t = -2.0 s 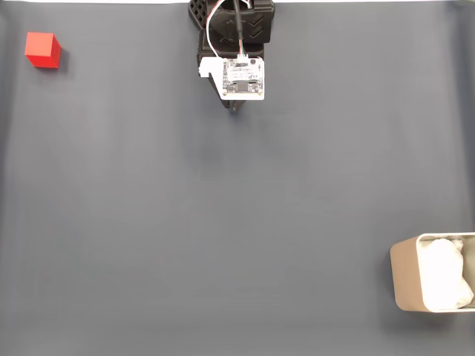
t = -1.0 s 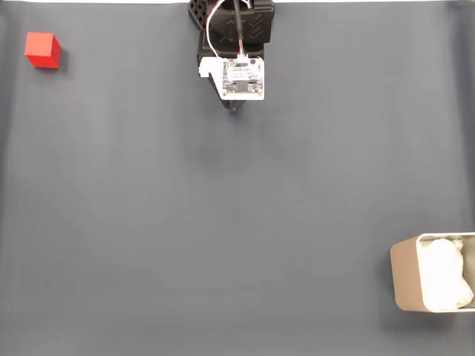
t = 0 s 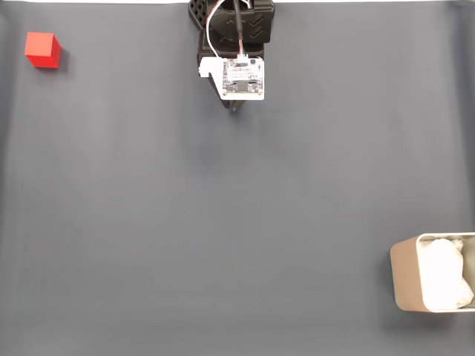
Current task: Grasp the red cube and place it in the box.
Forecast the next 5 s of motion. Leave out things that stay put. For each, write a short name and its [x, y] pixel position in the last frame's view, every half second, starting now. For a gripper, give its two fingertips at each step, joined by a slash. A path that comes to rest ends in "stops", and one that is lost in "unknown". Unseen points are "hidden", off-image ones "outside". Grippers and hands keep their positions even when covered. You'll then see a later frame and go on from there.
black robot gripper: [227, 108]/[235, 111] [228, 123]/[237, 125] [223, 127]/[234, 129] [219, 131]/[231, 133] [166, 128]/[178, 133] [97, 103]/[106, 110] [38, 58]/[42, 67] outside outside outside outside

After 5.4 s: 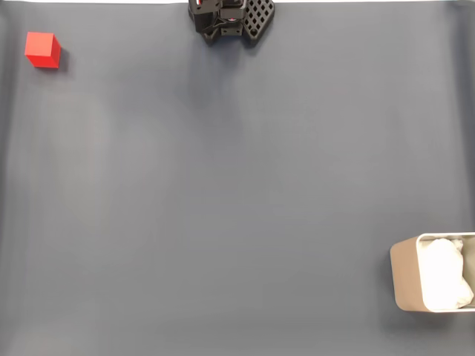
black robot gripper: outside [0, 0]/[1, 13] [9, 6]/[10, 34] [19, 9]/[19, 46] [25, 16]/[23, 58] [25, 20]/[21, 64] [26, 24]/[20, 69] [26, 28]/[18, 72] [31, 30]/[23, 72] [38, 32]/[30, 72] [43, 34]/[35, 74]

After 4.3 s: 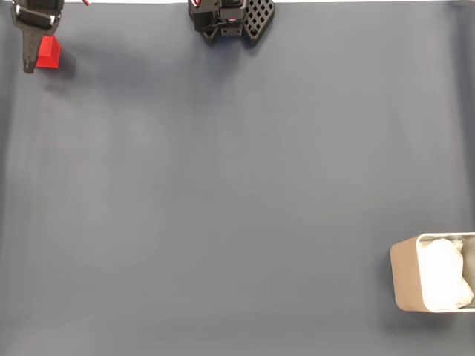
red cube: [43, 50] [43, 50] [43, 50] [43, 50] [43, 50] [43, 50] [42, 51] [41, 54] [39, 56] [42, 74] [49, 110]
black robot gripper: [36, 31]/[28, 72] [42, 34]/[35, 73] [42, 35]/[33, 76] [42, 36]/[31, 78] [43, 38]/[32, 79] [45, 39]/[34, 79] [44, 41]/[36, 78] [42, 42]/[35, 76] [40, 44]/[35, 75] [42, 63]/[40, 92] [47, 102]/[51, 131]

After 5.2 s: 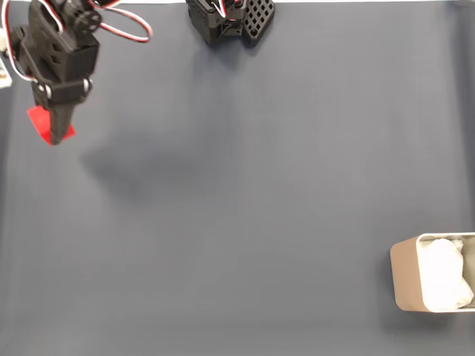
red cube: [51, 122] [102, 148] [153, 174] [205, 196] [273, 200] [344, 203] [408, 212] [451, 230] [463, 248] [467, 266] [468, 272]
black robot gripper: [49, 116]/[55, 144] [95, 144]/[112, 167] [141, 173]/[168, 190] [189, 198]/[226, 209] [255, 206]/[294, 208] [324, 212]/[365, 205] [389, 224]/[428, 209] [433, 244]/[469, 225] [449, 263]/[474, 243] [454, 280]/[474, 260] [455, 286]/[474, 266]

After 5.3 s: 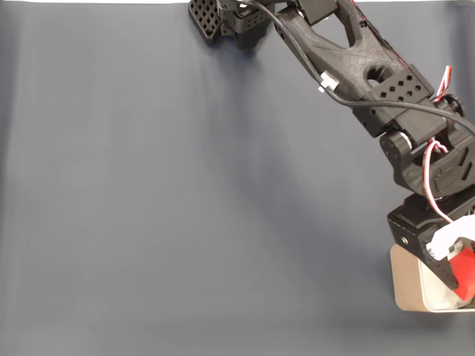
red cube: [468, 274] [470, 271] [446, 279] [440, 281] stops
black robot gripper: [456, 289]/[474, 268] [459, 286]/[474, 265] [459, 286]/[474, 259] [461, 286]/[474, 258] [462, 287]/[474, 259] [382, 287]/[395, 271] [256, 240]/[266, 240] [240, 141]/[249, 143] [233, 111]/[241, 113] [231, 108]/[239, 111] [230, 108]/[237, 111]

